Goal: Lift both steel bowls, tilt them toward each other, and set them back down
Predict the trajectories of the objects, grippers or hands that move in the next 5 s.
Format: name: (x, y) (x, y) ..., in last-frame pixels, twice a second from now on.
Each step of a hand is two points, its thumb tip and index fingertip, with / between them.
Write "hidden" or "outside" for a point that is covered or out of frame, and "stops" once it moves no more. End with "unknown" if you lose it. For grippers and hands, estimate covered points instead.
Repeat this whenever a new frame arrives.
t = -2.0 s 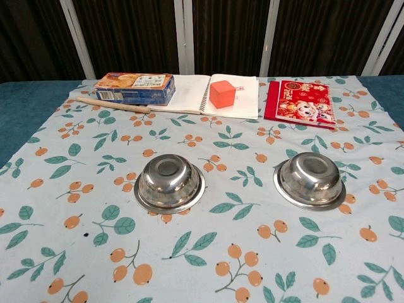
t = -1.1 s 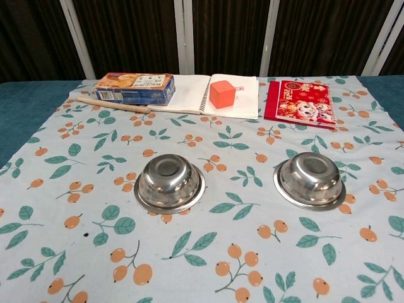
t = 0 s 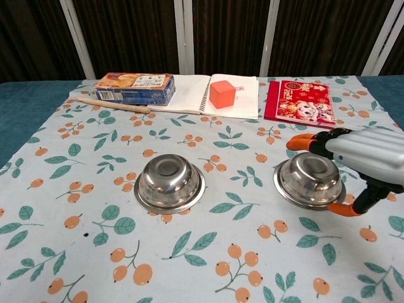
steel bowl: (170, 184) (170, 184) (170, 184) (170, 184) (170, 184) (170, 184) (170, 184) (170, 184) (176, 182) (177, 181) (178, 177)
steel bowl: (309, 181) (309, 181) (310, 182) (312, 184) (311, 181) (314, 179) (323, 165) (342, 149) (356, 139) (364, 136) (368, 134)
left robot hand: outside outside outside outside outside (17, 203)/(68, 117) (86, 183)/(134, 111) (133, 188)/(178, 127) (157, 200)/(203, 141) (161, 202)/(206, 146) (163, 199)/(199, 153)
right robot hand: (329, 207)/(287, 145) (310, 200)/(273, 146) (311, 208)/(275, 160) (310, 208)/(279, 167) (309, 205)/(278, 163) (313, 203)/(281, 160) (321, 190)/(289, 147) (339, 173)/(307, 130) (352, 163)/(320, 121) (361, 160)/(328, 117) (364, 159)/(331, 117)

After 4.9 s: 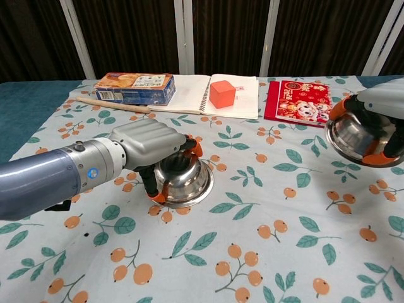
steel bowl: (179, 179) (171, 171) (169, 151) (160, 114) (147, 67) (162, 62) (192, 61) (223, 67) (222, 60) (208, 44) (225, 42)
steel bowl: (367, 135) (371, 132) (381, 119) (386, 93) (385, 56) (358, 59) (304, 65) (269, 59) (280, 54) (302, 46) (275, 44)
left robot hand: (164, 200)/(201, 155) (158, 193)/(192, 148) (154, 174)/(187, 123) (145, 144)/(173, 78) (136, 108)/(154, 16) (149, 109)/(169, 6) (175, 112)/(199, 2) (203, 119)/(235, 3) (205, 113)/(235, 0) (192, 97)/(222, 0) (218, 90)/(243, 0)
right robot hand: (363, 160)/(330, 117) (369, 157)/(335, 113) (378, 143)/(346, 98) (377, 110)/(354, 65) (374, 47)/(364, 17) (372, 17)/(371, 10) (315, 16)/(325, 10) (276, 0)/(288, 0) (287, 0)/(300, 0) (314, 0)/(325, 0) (290, 0)/(300, 0)

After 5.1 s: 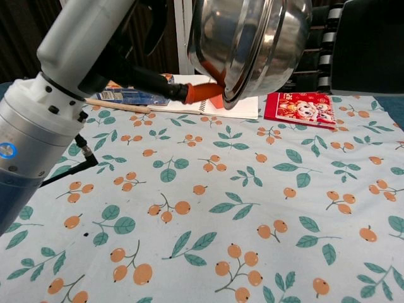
steel bowl: (229, 42) (223, 34) (201, 35) (175, 79) (150, 144) (148, 185) (146, 192) (151, 198) stops
steel bowl: (270, 44) (270, 46) (308, 48) (355, 102) (382, 150) (379, 193) (370, 208) (360, 215) (351, 235) (347, 244) (347, 244)
left robot hand: (223, 89)/(247, 0) (216, 87)/(240, 0) (194, 87)/(218, 0) (156, 123)/(196, 27) (127, 175)/(172, 109) (124, 209)/(172, 155) (122, 214)/(173, 145) (122, 212)/(162, 139) (104, 199)/(142, 121) (65, 193)/(101, 111) (17, 198)/(56, 107)
right robot hand: (285, 0)/(295, 0) (287, 0)/(297, 0) (327, 0)/(331, 0) (350, 83)/(343, 65) (373, 162)/(356, 121) (375, 215)/(347, 168) (366, 232)/(332, 164) (355, 238)/(322, 165) (340, 238)/(311, 171) (343, 193)/(327, 134) (383, 181)/(365, 95)

